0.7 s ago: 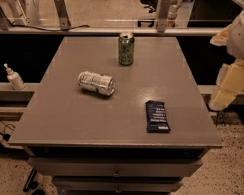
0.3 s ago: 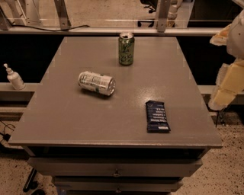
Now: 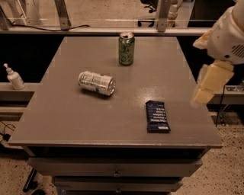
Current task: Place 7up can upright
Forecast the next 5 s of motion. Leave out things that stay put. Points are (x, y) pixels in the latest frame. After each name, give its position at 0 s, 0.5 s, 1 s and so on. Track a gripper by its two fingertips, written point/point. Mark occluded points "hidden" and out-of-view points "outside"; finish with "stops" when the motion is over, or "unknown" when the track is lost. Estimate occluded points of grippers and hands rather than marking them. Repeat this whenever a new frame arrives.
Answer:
silver and green 7up can: (97, 83) (97, 83) (97, 83) (97, 83) (97, 83) (97, 83) (97, 83) (97, 83) (99, 80) (100, 75) (100, 65)
robot gripper with yellow fingers: (196, 104)/(195, 45) (160, 95)/(162, 42) (132, 92)/(136, 42) (109, 94)/(116, 45) (94, 98)/(101, 53) (87, 101)/(94, 58) (83, 101)/(90, 61) (83, 99)/(89, 64) (85, 93)/(90, 68) (86, 85)/(90, 68) (83, 72)/(87, 57)

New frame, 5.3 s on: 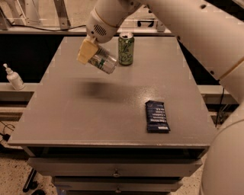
silver and green 7up can: (100, 58) (100, 57) (103, 59) (106, 60) (106, 58) (113, 54) (120, 56) (127, 60) (132, 65) (137, 70) (138, 72)
robot gripper with yellow fingers: (81, 62)/(86, 48) (79, 55)/(84, 42) (85, 54)/(90, 41) (90, 54)/(95, 40) (90, 54)/(95, 39) (97, 53)/(100, 35) (106, 55)/(109, 36) (115, 60)/(119, 40) (122, 64)/(126, 45) (128, 68)/(131, 50) (129, 72)/(134, 51)

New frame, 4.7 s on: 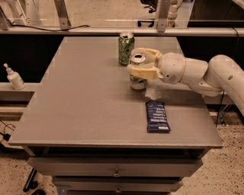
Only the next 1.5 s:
robot gripper with yellow fingers: (129, 69)/(133, 52) (129, 73)/(134, 51) (129, 77)/(136, 49) (129, 80)/(136, 48)

